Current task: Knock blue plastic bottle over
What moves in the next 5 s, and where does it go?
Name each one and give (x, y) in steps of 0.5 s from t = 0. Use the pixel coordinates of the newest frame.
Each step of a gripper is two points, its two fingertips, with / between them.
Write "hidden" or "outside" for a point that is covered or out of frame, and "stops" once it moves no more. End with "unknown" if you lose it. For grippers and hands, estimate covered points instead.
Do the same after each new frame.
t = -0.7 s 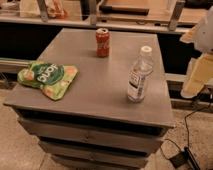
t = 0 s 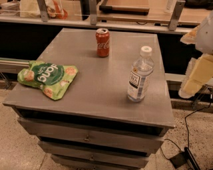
clear plastic bottle with blue-and-white label: (140, 76) (140, 76) (140, 76) (140, 76) (140, 76) (140, 76) (140, 76) (140, 76) (139, 72) (138, 63) (138, 51)
robot gripper with yellow fingers: (182, 95)/(181, 40) (173, 100)/(184, 51) (164, 106)/(187, 62) (158, 108)/(188, 67) (156, 105)/(188, 63) (147, 100)/(180, 60) (136, 95)/(169, 58) (127, 87)/(156, 57) (127, 77)/(146, 57) (127, 69)/(141, 52) (127, 62)/(137, 38)

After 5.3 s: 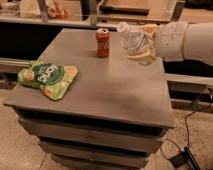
clear plastic bottle with blue-and-white label: (137, 44) (136, 44) (133, 49) (132, 67) (132, 75) (132, 79) (132, 81) (132, 81) (131, 82) (128, 86) (127, 87)
robot gripper with yellow fingers: (126, 56)/(135, 29) (129, 58)/(127, 31) (130, 64)/(120, 39) (135, 81)/(119, 61) (136, 88)/(119, 71) (137, 92)/(119, 75) (137, 93)/(119, 76) (137, 94)/(119, 77) (136, 95)/(118, 78) (149, 100)/(113, 66) (158, 95)/(120, 52)

